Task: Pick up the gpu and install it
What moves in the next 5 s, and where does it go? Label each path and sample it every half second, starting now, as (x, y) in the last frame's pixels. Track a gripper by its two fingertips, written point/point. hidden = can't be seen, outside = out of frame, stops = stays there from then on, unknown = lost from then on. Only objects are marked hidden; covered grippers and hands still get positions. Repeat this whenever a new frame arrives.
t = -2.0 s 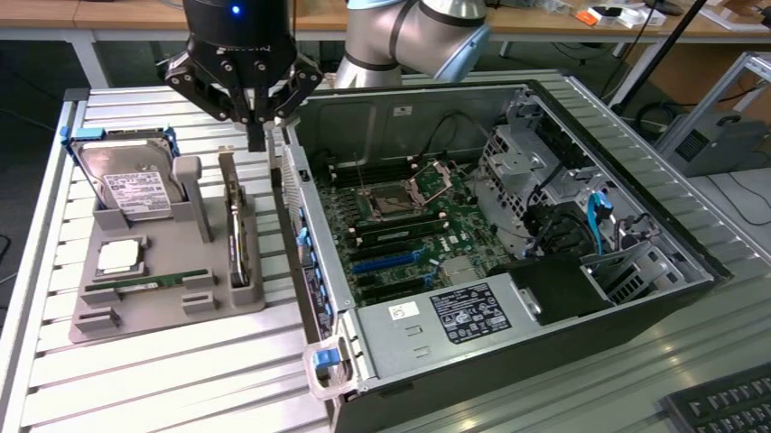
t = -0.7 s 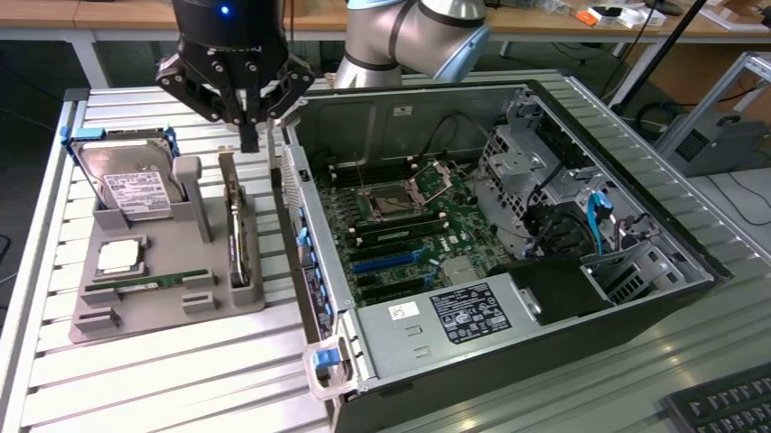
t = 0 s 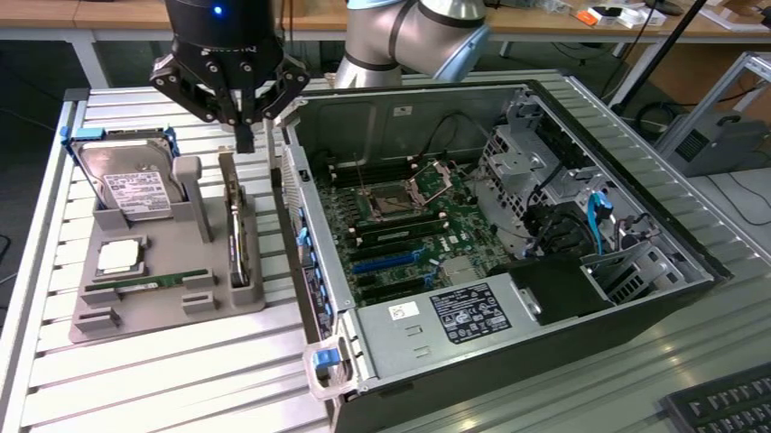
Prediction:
gripper: (246, 146)/(245, 146) (244, 146)/(243, 146) (240, 147)/(240, 147) (238, 147)/(237, 147) (235, 147)/(234, 147) (232, 148)/(231, 148) (229, 148)/(228, 148) (227, 148)/(226, 148) (224, 149)/(224, 149) stops

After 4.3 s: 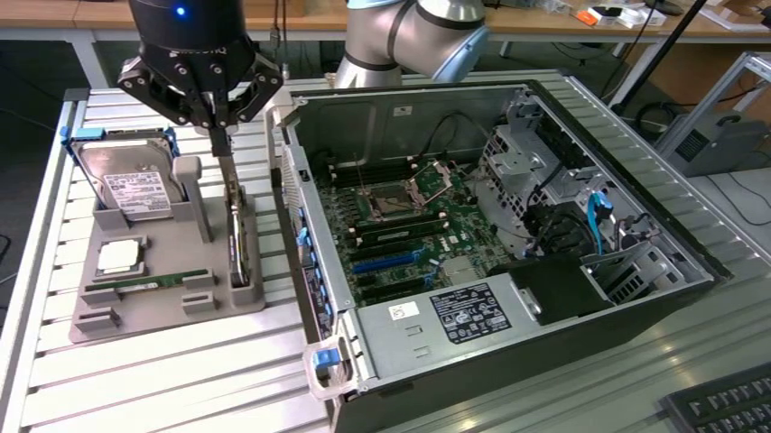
gripper: (222, 149)/(222, 149) (219, 149)/(219, 149) (217, 150)/(216, 150) (214, 150)/(213, 150) (211, 151)/(210, 151) (203, 151)/(203, 152) (206, 151)/(200, 152) (221, 152)/(185, 155) stops

